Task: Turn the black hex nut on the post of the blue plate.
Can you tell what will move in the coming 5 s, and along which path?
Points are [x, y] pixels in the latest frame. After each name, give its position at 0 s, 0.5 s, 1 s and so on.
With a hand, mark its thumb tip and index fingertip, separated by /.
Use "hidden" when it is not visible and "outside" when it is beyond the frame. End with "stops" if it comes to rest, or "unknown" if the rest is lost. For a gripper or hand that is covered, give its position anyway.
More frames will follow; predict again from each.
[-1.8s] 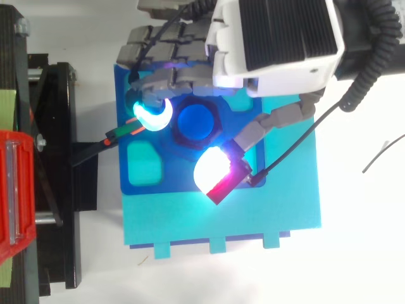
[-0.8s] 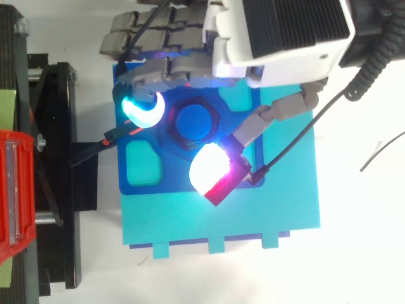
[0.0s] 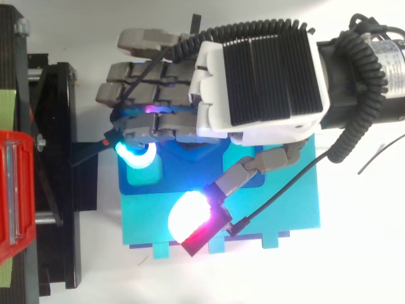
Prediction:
five-fingered robot hand: [183, 224]/[137, 156] [190, 212]/[141, 155] [197, 199]/[144, 153] [203, 188]/[147, 150] [206, 179]/[151, 143] [209, 175]/[152, 138] [212, 174]/[152, 135] [213, 174]/[152, 132] [214, 170]/[153, 129] [213, 166]/[153, 127] [213, 162]/[153, 125]

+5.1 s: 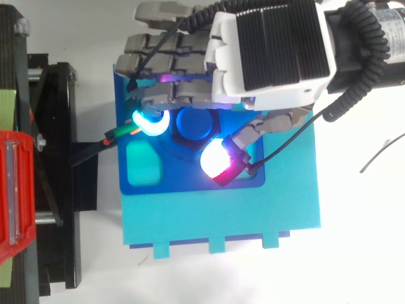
five-fingered robot hand: [213, 161]/[153, 124] [213, 160]/[154, 124] [213, 160]/[154, 124] [213, 161]/[154, 124] [207, 172]/[147, 127] [199, 189]/[136, 134] [229, 161]/[164, 100] [281, 103]/[220, 37] [324, 72]/[268, 0] [339, 52]/[285, 0] [342, 46]/[288, 0]

